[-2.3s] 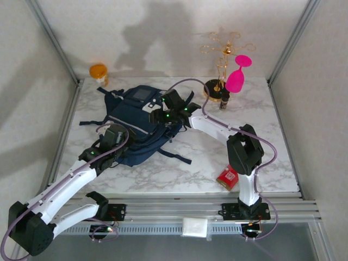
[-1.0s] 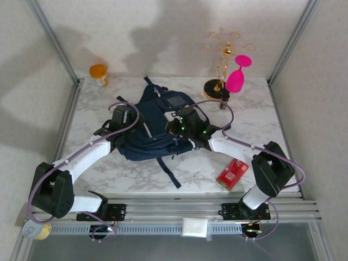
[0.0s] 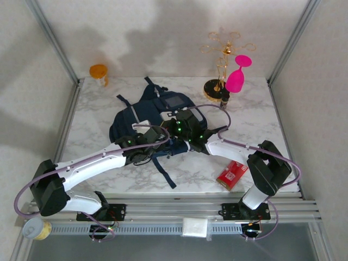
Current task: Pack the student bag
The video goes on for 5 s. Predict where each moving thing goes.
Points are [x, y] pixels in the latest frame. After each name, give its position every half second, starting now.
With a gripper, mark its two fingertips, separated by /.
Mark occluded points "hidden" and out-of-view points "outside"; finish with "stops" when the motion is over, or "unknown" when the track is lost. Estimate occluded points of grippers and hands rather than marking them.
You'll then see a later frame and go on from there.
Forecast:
robot's left gripper: [150, 143]/[159, 140] [150, 140]/[158, 137] [142, 143]/[149, 141] [144, 144]/[150, 141] [145, 143]/[151, 140] [147, 140]/[151, 138] [148, 136]/[148, 136] [146, 139]/[146, 139] [144, 145]/[144, 145] [146, 149]/[146, 149] [149, 149]/[149, 149]
robot's right gripper: [161, 127]/[161, 127] [161, 128]/[161, 128] [160, 129]/[160, 129] [160, 129]/[160, 129] [160, 128]/[160, 129] [160, 128]/[160, 129] [160, 127]/[160, 128] [162, 128]/[162, 128] [163, 130]/[163, 130] [168, 126]/[174, 128] [157, 141]/[165, 146]

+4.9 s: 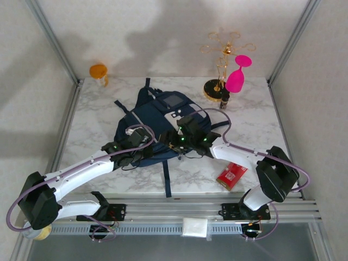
navy blue backpack: [159, 127] [155, 127] [151, 127] [163, 123] stops
robot's left gripper: [148, 149]/[149, 149] [147, 148]/[147, 148] [140, 149]/[141, 149] [145, 155]/[145, 155] [154, 141]/[154, 141] [158, 136]/[166, 137] [161, 139]/[168, 140] [159, 142]/[166, 142] [156, 139]/[164, 138] [149, 139]/[157, 138] [147, 138]/[155, 138]
robot's right gripper: [161, 141]/[169, 145] [156, 139]/[158, 140] [152, 136]/[152, 136] [182, 126]/[184, 127] [177, 131]/[185, 135] [175, 129]/[182, 134] [176, 129]/[183, 134] [175, 129]/[181, 134] [171, 130]/[177, 135] [171, 126]/[178, 130] [171, 129]/[172, 130]

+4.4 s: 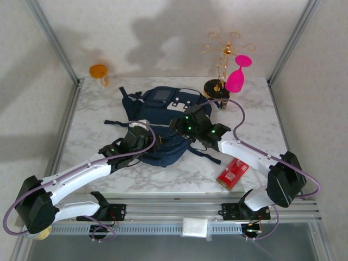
robot's left gripper: [150, 139]/[158, 138] [148, 139]/[156, 138] [149, 135]/[159, 135] [157, 133]/[166, 132] [163, 131]/[172, 131] [163, 129]/[171, 130] [167, 128]/[170, 129] [165, 129]/[166, 129] [164, 131]/[165, 131] [164, 130]/[164, 130] [150, 138]/[150, 138]
robot's right gripper: [172, 126]/[179, 131] [169, 129]/[172, 131] [177, 123]/[177, 124] [180, 120]/[181, 121] [182, 118]/[182, 119] [182, 117]/[183, 117] [183, 116]/[183, 117] [183, 116]/[184, 117] [180, 116]/[183, 119] [171, 120]/[171, 120] [157, 124]/[158, 124]

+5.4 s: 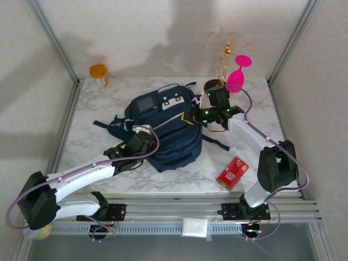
red box: [233, 173] [233, 173] [233, 173] [233, 173] [233, 173] [233, 173] [225, 172] [221, 171] [220, 170] [218, 171] [217, 168]
robot's left gripper: [153, 143]/[154, 143] [157, 144]/[158, 144] [149, 138]/[149, 138] [144, 140]/[149, 139] [178, 152]/[189, 152] [207, 164]/[217, 166] [204, 164]/[213, 165] [209, 167]/[216, 167] [213, 163]/[215, 162] stops
robot's right gripper: [182, 118]/[183, 119] [171, 122]/[178, 126] [178, 120]/[178, 121] [179, 120]/[185, 123] [217, 139]/[231, 149] [238, 156]/[249, 172] [229, 156]/[239, 173] [224, 155]/[235, 171] [222, 163]/[233, 175] [218, 168]/[225, 176] [218, 164]/[222, 168]

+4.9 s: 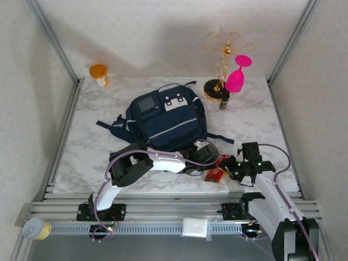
navy blue backpack: [166, 127] [166, 127] [166, 127] [166, 127] [166, 127] [166, 127] [166, 127] [172, 129] [178, 130] [171, 127] [171, 127]
red box: [217, 169] [217, 167] [218, 156] [220, 140] [217, 136] [215, 135] [212, 134] [203, 128] [195, 121] [187, 121] [187, 121]
robot's left gripper: [213, 162]/[213, 162] [213, 162]/[213, 162] [207, 152]/[211, 153] [171, 130]/[182, 134] [164, 132]/[176, 140] [165, 132]/[178, 141] [163, 126]/[168, 130] [177, 117]/[177, 117] [187, 117]/[188, 117] [181, 112]/[181, 112] [182, 112]/[182, 112]
robot's right gripper: [219, 167]/[223, 171] [219, 165]/[220, 166] [225, 157]/[225, 157] [224, 140]/[224, 140] [222, 138]/[222, 138] [221, 136]/[221, 136] [217, 136]/[217, 137] [202, 133]/[202, 133] [194, 120]/[194, 120] [186, 114]/[192, 120] [190, 119]/[193, 122]

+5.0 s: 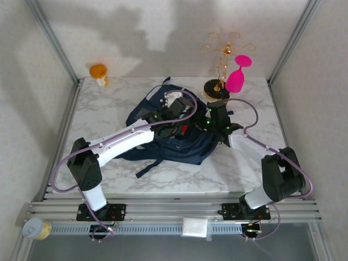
robot's left gripper: [182, 112]/[182, 112] [194, 115]/[194, 115] [176, 112]/[184, 109] [156, 130]/[164, 124] [156, 130]/[165, 124] [156, 137]/[164, 130] [169, 135]/[173, 129] [169, 130]/[169, 129] [149, 126]/[151, 123] [160, 139]/[164, 132] [159, 133]/[159, 133]
robot's right gripper: [190, 119]/[193, 121] [207, 125]/[212, 128] [196, 143]/[204, 145] [179, 144]/[187, 147] [176, 146]/[181, 149] [179, 146]/[179, 146] [181, 145]/[181, 145] [189, 143]/[189, 143] [174, 144]/[174, 144] [173, 145]/[173, 145] [177, 142]/[177, 142]

